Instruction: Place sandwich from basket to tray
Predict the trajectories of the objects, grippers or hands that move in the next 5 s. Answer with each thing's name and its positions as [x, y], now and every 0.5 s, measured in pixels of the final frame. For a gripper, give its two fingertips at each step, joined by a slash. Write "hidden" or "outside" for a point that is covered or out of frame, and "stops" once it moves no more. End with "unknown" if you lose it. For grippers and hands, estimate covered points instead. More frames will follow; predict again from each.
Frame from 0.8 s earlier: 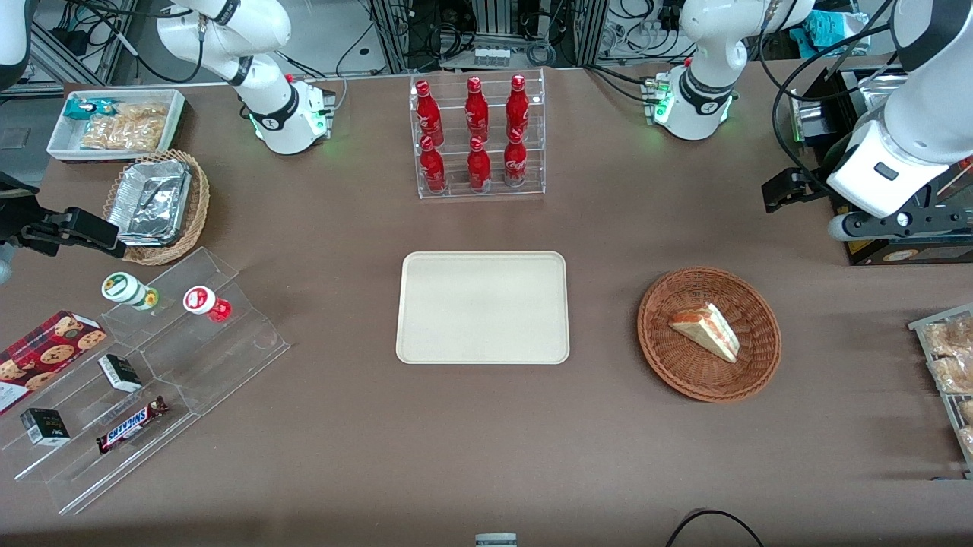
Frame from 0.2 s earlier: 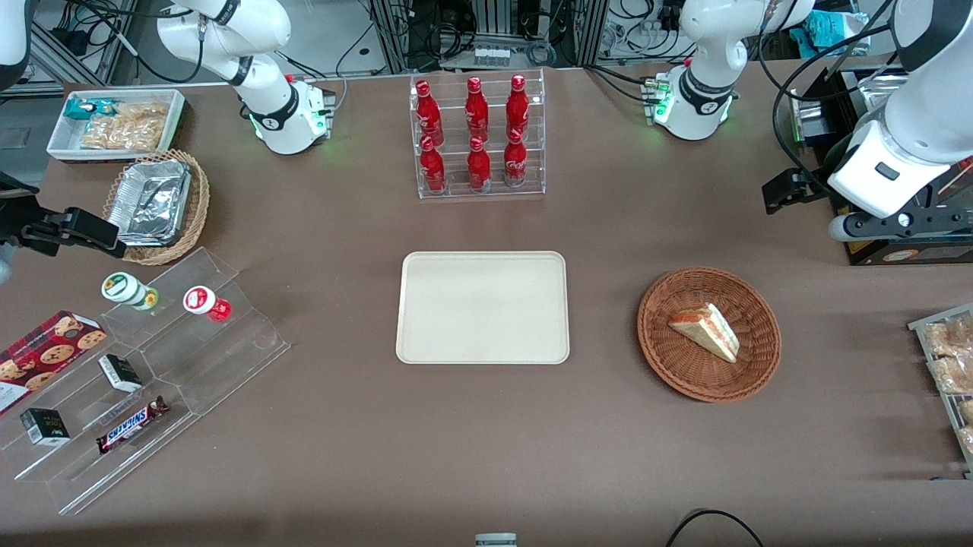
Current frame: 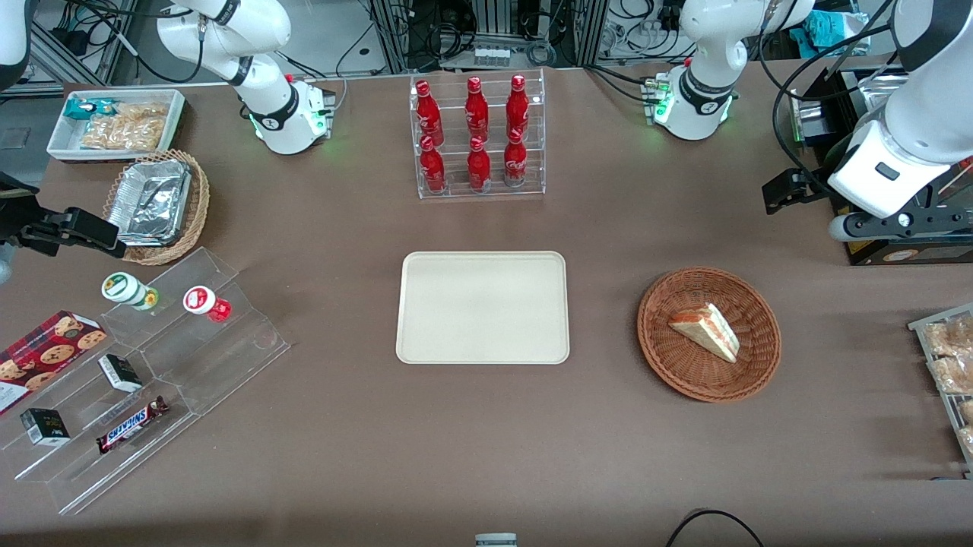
triangular sandwich: [707, 330] [707, 330] [707, 330] [707, 330] [707, 330] [707, 330] [707, 330] [707, 330] [707, 330] [711, 331] [677, 327]
gripper: [770, 208]/[832, 203] [769, 209]/[831, 204] [756, 232]/[814, 228] [737, 272]/[789, 269] [718, 314]/[763, 308] [719, 326]/[746, 297] [720, 330]/[731, 291] [707, 332]/[717, 293] [697, 334]/[707, 300] [702, 323]/[705, 314] [673, 308]/[678, 302]

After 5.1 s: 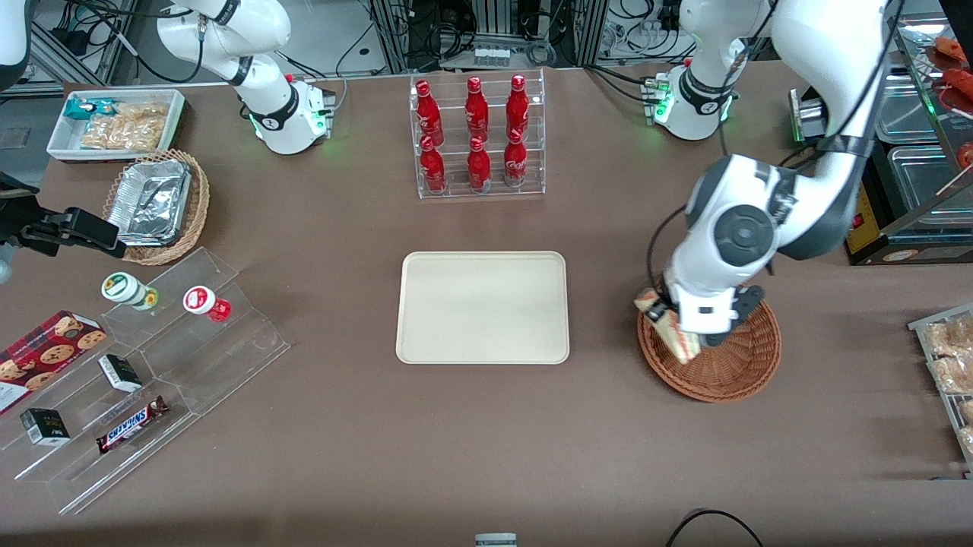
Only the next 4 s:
triangular sandwich: [670, 327] [569, 320] [499, 313] [479, 301] [479, 294] stops
gripper: [661, 306]/[666, 301] [558, 289]/[564, 286] [482, 280]/[488, 278] [475, 273]/[481, 272] [476, 271]/[488, 269] [455, 273]/[495, 266] [506, 287]/[551, 273] [588, 280]/[634, 263] [670, 215]/[725, 206]

